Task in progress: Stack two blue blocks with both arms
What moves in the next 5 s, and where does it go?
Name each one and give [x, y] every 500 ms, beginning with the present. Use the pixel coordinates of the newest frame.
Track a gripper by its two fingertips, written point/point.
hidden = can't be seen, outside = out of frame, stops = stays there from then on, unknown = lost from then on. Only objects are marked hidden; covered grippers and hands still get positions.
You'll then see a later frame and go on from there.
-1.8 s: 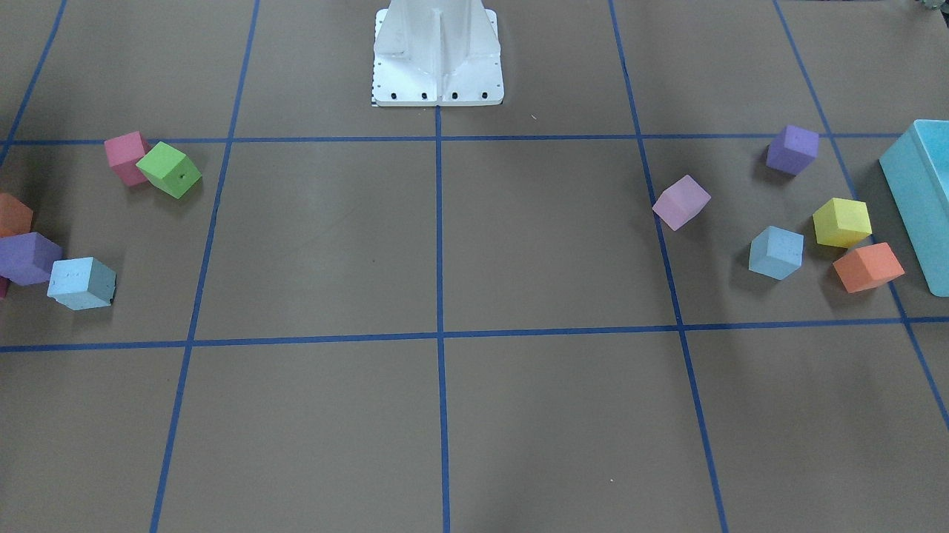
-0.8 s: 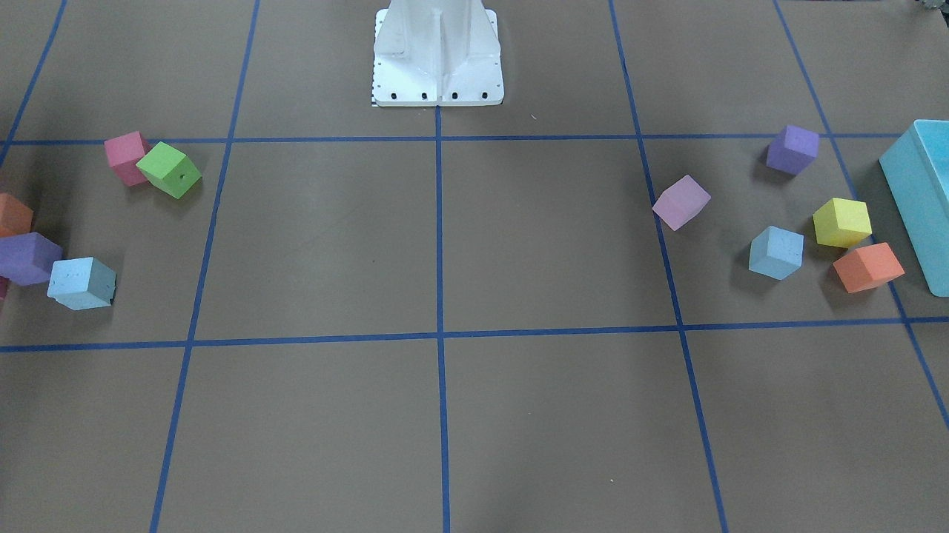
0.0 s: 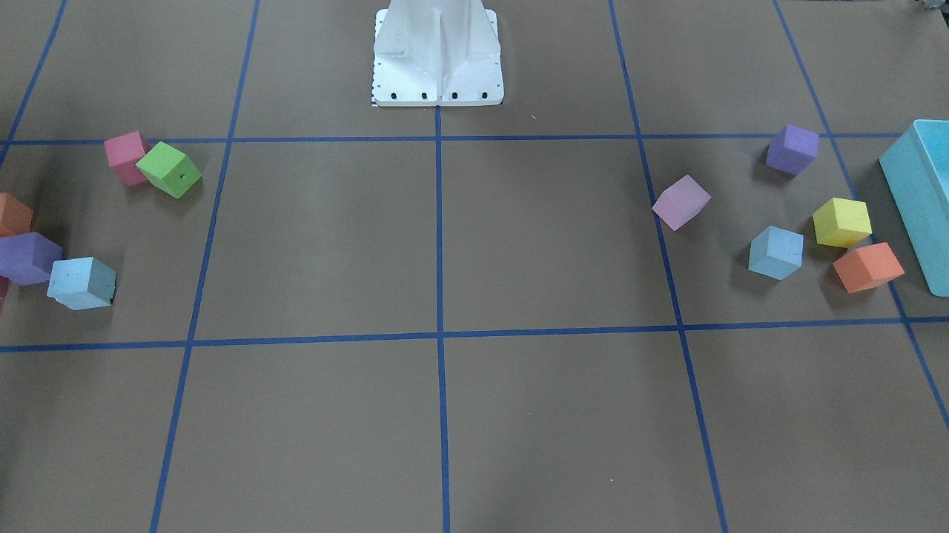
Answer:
light blue block: [82, 283] [82, 283] [82, 283] [82, 283] [82, 283] [82, 283] [85, 283] [87, 283] [117, 283] [181, 283] [327, 245]
robot's right gripper: outside outside outside [47, 266]/outside [98, 263]/[34, 271] [99, 270]/[37, 278] [100, 275]/[39, 284] [110, 275]/[54, 284] [104, 274]/[67, 281] [174, 274]/[137, 284] [348, 243]/[316, 246]

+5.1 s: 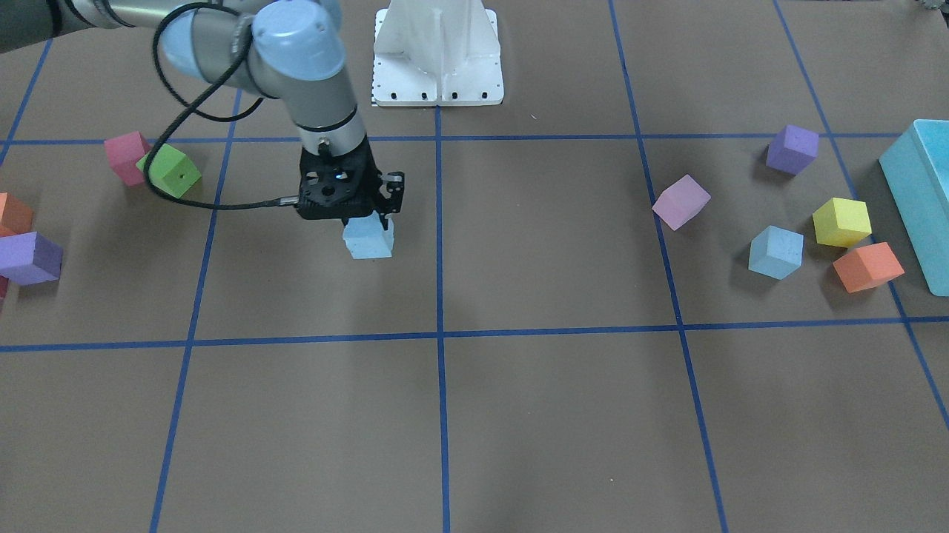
light blue block: [368, 234] [392, 229] [417, 224] [429, 226] [432, 232] [436, 239] [439, 241] stops
robot's left gripper: outside outside outside outside outside outside outside outside outside outside outside/[902, 251]
robot's right gripper: [380, 230]/[348, 232] [433, 211]/[404, 210] [439, 214]/[410, 214] [445, 228]/[416, 228] [445, 238]/[416, 238] [450, 237]/[421, 237] [450, 238]/[421, 238] [456, 239]/[426, 240] [474, 227]/[422, 229] [417, 233]/[356, 238] [206, 250]/[131, 260]

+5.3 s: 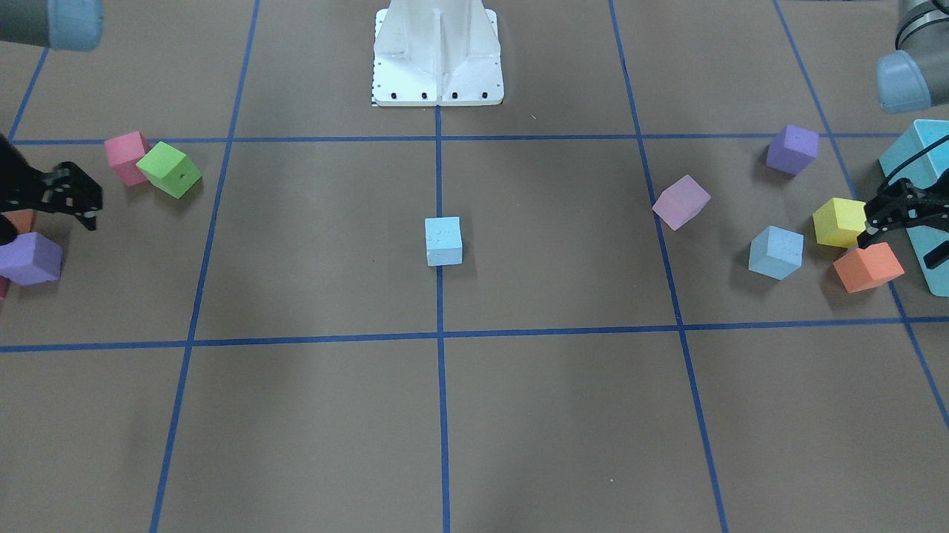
light blue block: [776, 252] [776, 252] [776, 252] [776, 252] [776, 252] [774, 252] [761, 251] [715, 238] [658, 225] [547, 209] [464, 201]
robot's left gripper: [927, 264]/[864, 245] [898, 255]/[836, 235] [853, 250]/[797, 228] [829, 252]/[777, 231] [815, 256]/[765, 235] [805, 263]/[757, 246] [778, 261]/[747, 250] [761, 250]/[732, 239] [668, 230]/[637, 226] [530, 189]/[499, 191] [478, 205]/[448, 206]
robot's right gripper: [90, 225]/[6, 238] outside outside outside outside outside stops

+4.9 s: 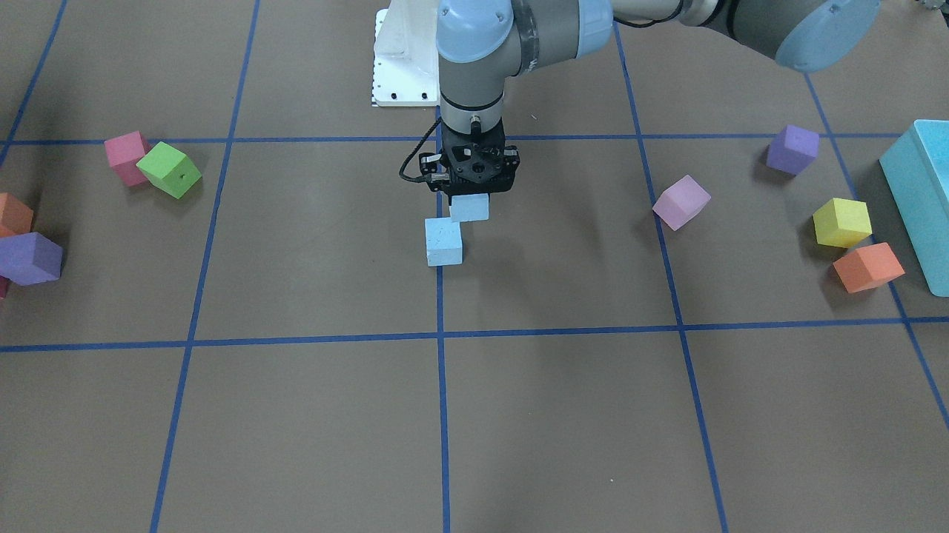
light blue block: [469, 197] [452, 210] [442, 218] stops
robot's left gripper: [486, 200]/[455, 203] [468, 215]/[437, 215] [458, 224]/[428, 224] [458, 222]/[428, 222] [461, 224]/[431, 224] [462, 226]/[432, 226] [464, 227]/[429, 228] [470, 222]/[417, 222] [500, 202]/[441, 200] [684, 235]/[620, 222] outside/[913, 249]

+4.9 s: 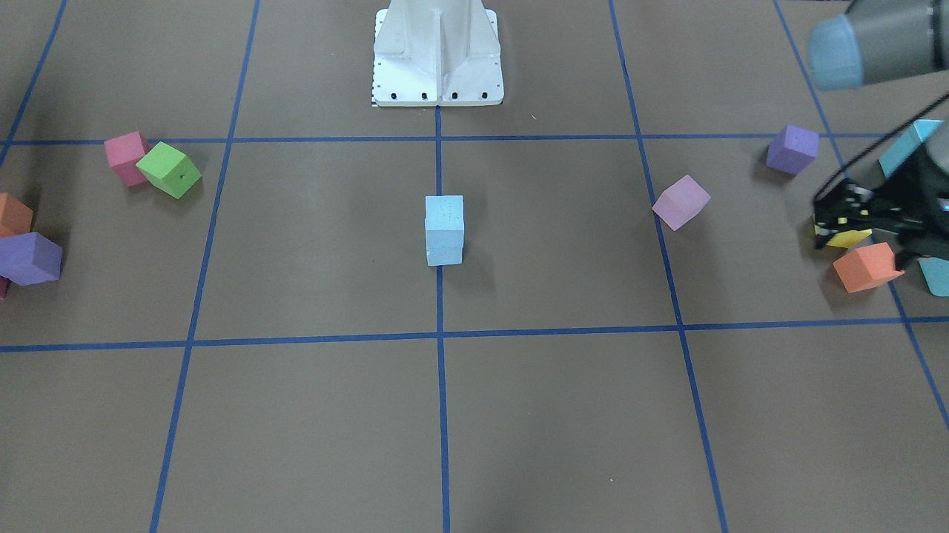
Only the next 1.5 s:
robot's left gripper: [895, 264]/[821, 244] outside outside outside

